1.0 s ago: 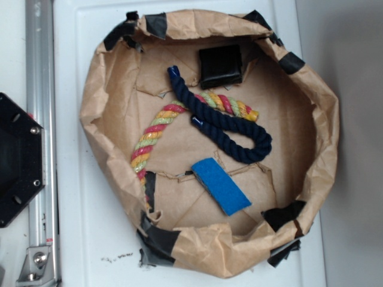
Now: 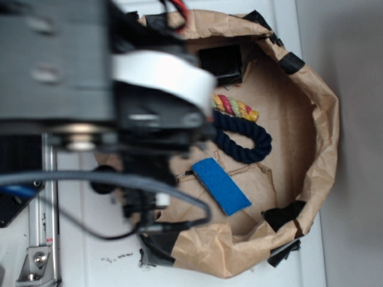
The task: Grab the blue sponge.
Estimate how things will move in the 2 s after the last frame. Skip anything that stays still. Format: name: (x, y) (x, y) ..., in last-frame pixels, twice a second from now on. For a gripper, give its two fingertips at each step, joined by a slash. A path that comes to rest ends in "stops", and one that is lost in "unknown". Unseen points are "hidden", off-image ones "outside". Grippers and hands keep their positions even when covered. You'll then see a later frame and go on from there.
blue sponge: (221, 186) (221, 186) (221, 186) (221, 186) (235, 181)
black robot gripper: (111, 90)/(111, 155) (210, 127)/(209, 188) (212, 141)/(202, 194) (197, 143)/(194, 189) (235, 141)/(233, 182)

